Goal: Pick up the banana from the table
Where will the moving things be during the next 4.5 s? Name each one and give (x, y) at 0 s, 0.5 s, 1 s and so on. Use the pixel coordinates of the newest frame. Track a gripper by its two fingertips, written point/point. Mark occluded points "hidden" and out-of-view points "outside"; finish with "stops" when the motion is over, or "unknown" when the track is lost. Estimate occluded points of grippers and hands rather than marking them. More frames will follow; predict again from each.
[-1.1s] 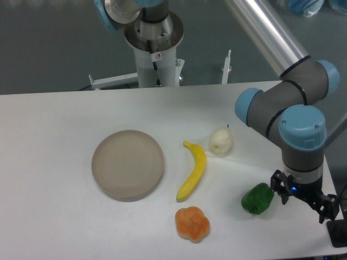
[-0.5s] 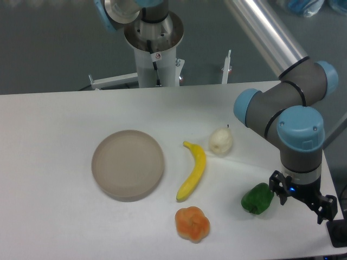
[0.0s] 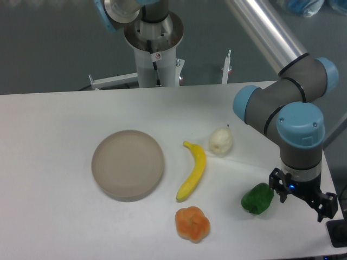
yellow banana: (194, 172) (194, 172) (194, 172) (194, 172) (194, 172) (194, 172) (194, 172) (195, 173) (196, 174) (206, 174)
gripper: (320, 218)/(286, 201) (313, 212)/(279, 196) (291, 179)/(258, 165) (252, 165)/(222, 152) (235, 167)/(207, 157) (214, 172)/(188, 162) (212, 176)/(186, 166) (205, 176)/(192, 171) (203, 176)/(197, 174) (215, 178)/(209, 176)

